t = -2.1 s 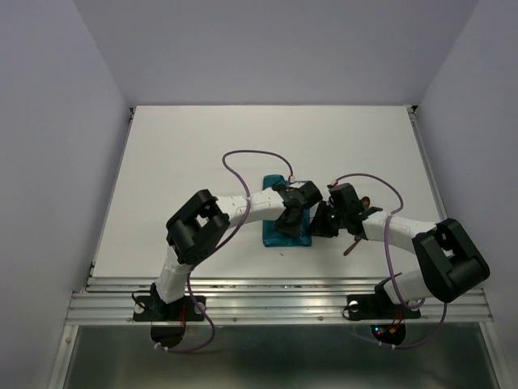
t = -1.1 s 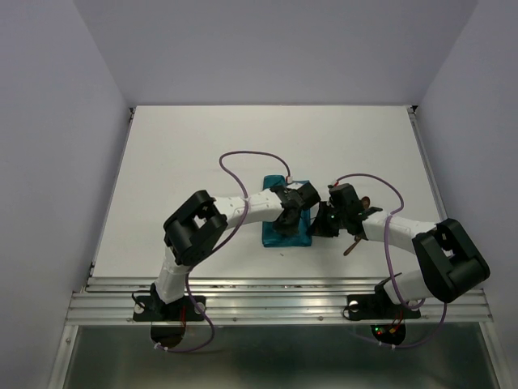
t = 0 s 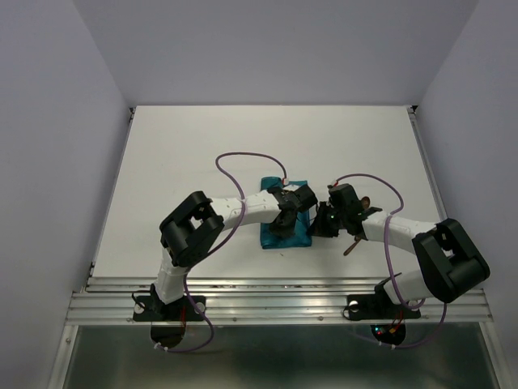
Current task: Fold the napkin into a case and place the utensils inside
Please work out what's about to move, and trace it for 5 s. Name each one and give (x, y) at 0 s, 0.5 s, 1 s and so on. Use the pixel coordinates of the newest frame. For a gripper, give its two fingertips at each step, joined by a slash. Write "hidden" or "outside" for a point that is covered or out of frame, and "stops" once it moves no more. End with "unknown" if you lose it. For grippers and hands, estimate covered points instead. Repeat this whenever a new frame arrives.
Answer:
robot's left gripper: (278, 236)/(282, 237) (275, 234)/(284, 236) (283, 218)/(288, 219) (270, 238)/(270, 238) (270, 236)/(271, 236) (264, 242)/(264, 242) (262, 228)/(263, 228) (254, 177)/(255, 177) (267, 181)/(267, 181) (268, 185)/(269, 185) (270, 185)/(270, 185)
robot's right gripper: (308, 231)/(308, 231) (308, 231)/(308, 231) (304, 226)/(314, 229) (311, 219)/(322, 222) (312, 221)/(322, 223) (312, 221)/(322, 223) (312, 222)/(322, 224) (308, 209)/(319, 211) (301, 183)/(312, 186) (296, 183)/(304, 184) (294, 182)/(294, 182)

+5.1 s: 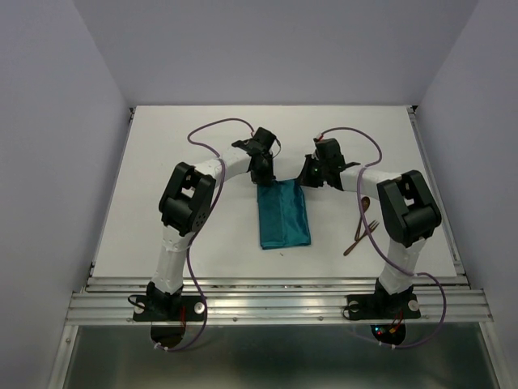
teal cloth napkin: (283, 214) (283, 216) (282, 217) (280, 216) (277, 214) (273, 212) stops
robot's left gripper: (270, 185)/(270, 185) (271, 184)/(272, 184) (273, 184)/(274, 184) (273, 184)/(274, 184) (272, 184)/(272, 184) (267, 178)/(267, 178) (256, 183)/(257, 183) (258, 187)/(258, 187) stops
robot's right gripper: (294, 181)/(294, 181) (285, 182)/(285, 182) (274, 181)/(274, 181) (273, 181)/(273, 181) (274, 183)/(274, 183) (272, 182)/(272, 182) (272, 182)/(272, 182) (272, 182)/(272, 182) (273, 182)/(273, 182) (267, 180)/(267, 180) (262, 179)/(262, 179)

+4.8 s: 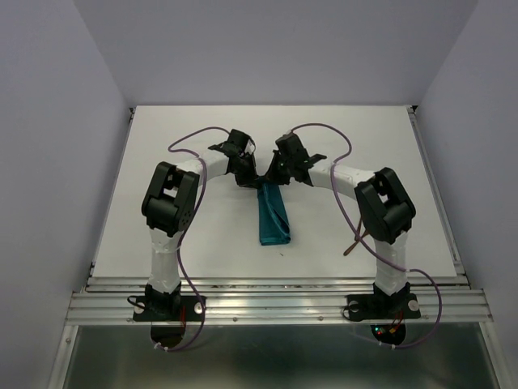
robot's left gripper: (260, 187)/(260, 187) (260, 187)/(260, 187) (252, 189)/(254, 188) (242, 208)/(264, 201) (255, 221)/(275, 214) (260, 221)/(273, 217) (256, 224)/(270, 220) (252, 225)/(267, 222) (258, 225)/(261, 224) (262, 225)/(262, 225) (264, 226)/(264, 226)
robot's right gripper: (263, 179)/(263, 179) (263, 183)/(263, 183) (263, 182)/(263, 182) (262, 180)/(262, 180) (262, 180)/(262, 180) (262, 180)/(262, 180) (262, 180)/(262, 180) (262, 180)/(262, 180) (259, 179)/(264, 181) (265, 184)/(279, 187) (284, 221)/(286, 222)

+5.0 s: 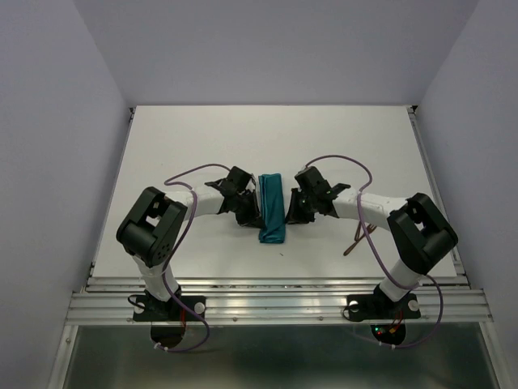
robot's left gripper: (264, 226)/(264, 226) (265, 230)/(265, 230) (263, 231)/(266, 230) (256, 224)/(263, 222) (260, 213)/(266, 211) (265, 207)/(267, 206) (264, 212)/(266, 211) (252, 225)/(265, 221) (261, 231)/(273, 227) (270, 231)/(271, 230) (270, 231)/(272, 230)
robot's right gripper: (284, 221)/(286, 222) (273, 224)/(274, 224) (272, 235)/(272, 235) (272, 234)/(272, 234) (276, 231)/(276, 231) (277, 227)/(278, 227) (275, 233)/(276, 233) (275, 235)/(275, 235) (275, 235)/(275, 234) (278, 230)/(279, 229) (281, 246)/(281, 245)

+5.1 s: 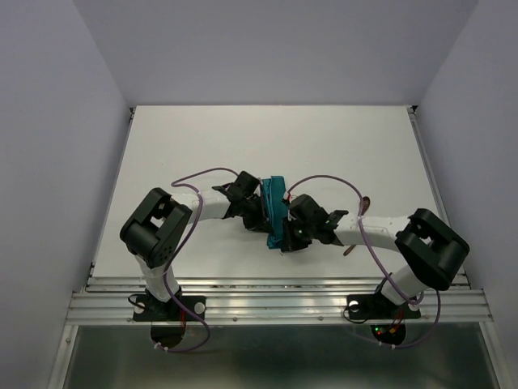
teal cloth napkin: (277, 211) (275, 212) (275, 212) (275, 213) (275, 213) (276, 214) (277, 215) (278, 216) (281, 218) (282, 221) (282, 225)
robot's left gripper: (270, 231)/(272, 230) (268, 231)/(271, 230) (268, 231)/(271, 230) (260, 232)/(270, 229) (261, 214)/(269, 212) (267, 184)/(272, 183) (267, 178)/(276, 176) (269, 185)/(272, 184) (269, 190)/(269, 190) (269, 192)/(269, 192) (264, 200)/(264, 200)
robot's right gripper: (280, 249)/(281, 249) (280, 240)/(281, 240) (278, 240)/(279, 240) (277, 242)/(277, 242) (278, 242)/(279, 242) (283, 243)/(283, 243) (283, 243)/(284, 243) (284, 243)/(284, 242) (293, 241)/(298, 239) (284, 227)/(292, 225) (287, 235)/(292, 234)

